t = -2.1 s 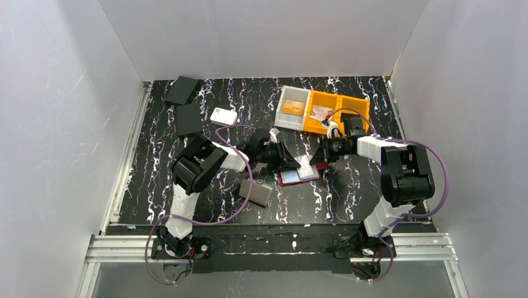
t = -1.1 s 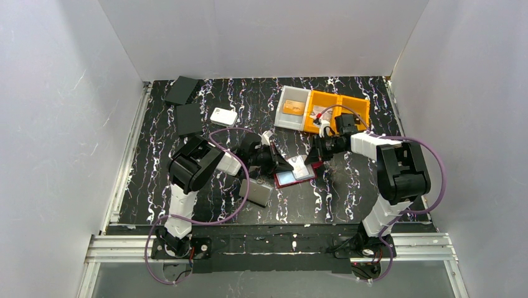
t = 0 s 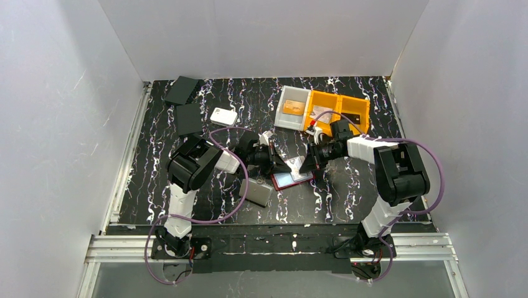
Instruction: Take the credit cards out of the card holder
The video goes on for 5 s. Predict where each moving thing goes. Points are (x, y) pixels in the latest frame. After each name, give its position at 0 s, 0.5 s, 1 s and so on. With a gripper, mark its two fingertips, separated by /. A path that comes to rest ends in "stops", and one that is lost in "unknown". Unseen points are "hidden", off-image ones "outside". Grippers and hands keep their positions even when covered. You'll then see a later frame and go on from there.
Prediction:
robot's right gripper: (300, 171)/(300, 171) (301, 168)/(301, 168) (301, 167)/(303, 166) (306, 165)/(308, 164) (306, 166)/(307, 166) (307, 165)/(309, 164) (307, 162)/(310, 161) (303, 165)/(306, 165) stops

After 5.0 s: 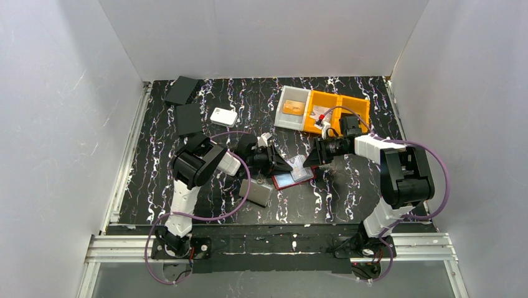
white credit card: (298, 168) (298, 168) (297, 168) (296, 168) (294, 167) (293, 167) (289, 168) (287, 168) (281, 169) (276, 164) (280, 154)
robot's left gripper: (291, 171)/(293, 169) (291, 171)/(292, 169) (291, 171)/(293, 169) (291, 171)/(293, 169) (291, 167)/(292, 165) (290, 166)/(290, 165) (285, 167)/(286, 167) (283, 169)/(283, 168) (278, 168)/(278, 168) (270, 169)/(270, 169) (271, 155)/(271, 155)

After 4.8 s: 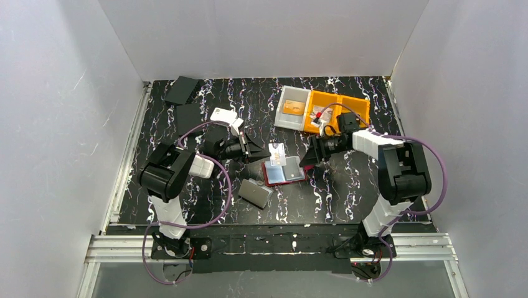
white credit card: (277, 154) (286, 154) (295, 153) (308, 129) (322, 106) (322, 113) stops
robot's left gripper: (271, 154)/(271, 154) (284, 150)/(284, 150) (289, 153)/(290, 152) (248, 142)/(255, 138) (219, 149)/(236, 152) (219, 157)/(237, 159) (221, 157)/(238, 158) (221, 156)/(238, 158) (224, 157)/(240, 158) (227, 154)/(243, 150) (218, 151)/(236, 149)
robot's right gripper: (299, 164)/(304, 162) (299, 151)/(301, 152) (299, 148)/(299, 148) (318, 112)/(318, 112) (317, 107)/(317, 107) (320, 116)/(320, 116) (318, 124)/(318, 123) (321, 118)/(323, 110) (319, 114)/(324, 103) (355, 104)/(375, 98) (360, 108)/(382, 106)

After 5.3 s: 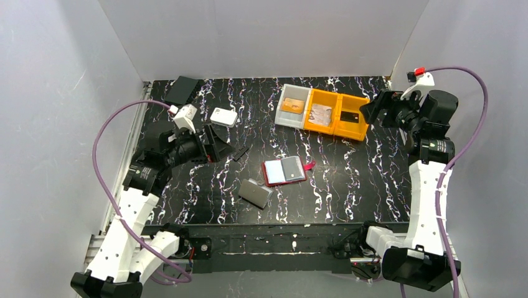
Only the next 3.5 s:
robot's left gripper: (216, 150)/(235, 148) (210, 148)/(230, 148) (213, 150)/(231, 149) (207, 153)/(228, 152) stops

